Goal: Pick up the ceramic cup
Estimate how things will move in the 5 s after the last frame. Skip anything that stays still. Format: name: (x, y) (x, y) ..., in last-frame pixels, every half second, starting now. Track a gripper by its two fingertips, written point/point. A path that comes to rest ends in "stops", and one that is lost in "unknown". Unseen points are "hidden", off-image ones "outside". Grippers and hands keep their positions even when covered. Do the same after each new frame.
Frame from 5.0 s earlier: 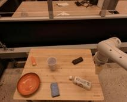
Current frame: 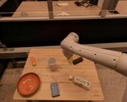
translucent plastic cup: (52, 64) (52, 63) (52, 63) (52, 63) (52, 62) (52, 62) (52, 62) (52, 62) (52, 61) (51, 60) (51, 60)
robot's right gripper: (70, 64)/(62, 53) (67, 65)/(59, 55) (64, 66)/(55, 57) (63, 67)/(54, 58) (62, 67)/(54, 59) (61, 67)/(53, 60) (60, 67)/(53, 60) (58, 65)/(53, 61) (56, 62)/(54, 60) (55, 61)/(53, 59) (55, 60)/(53, 59)

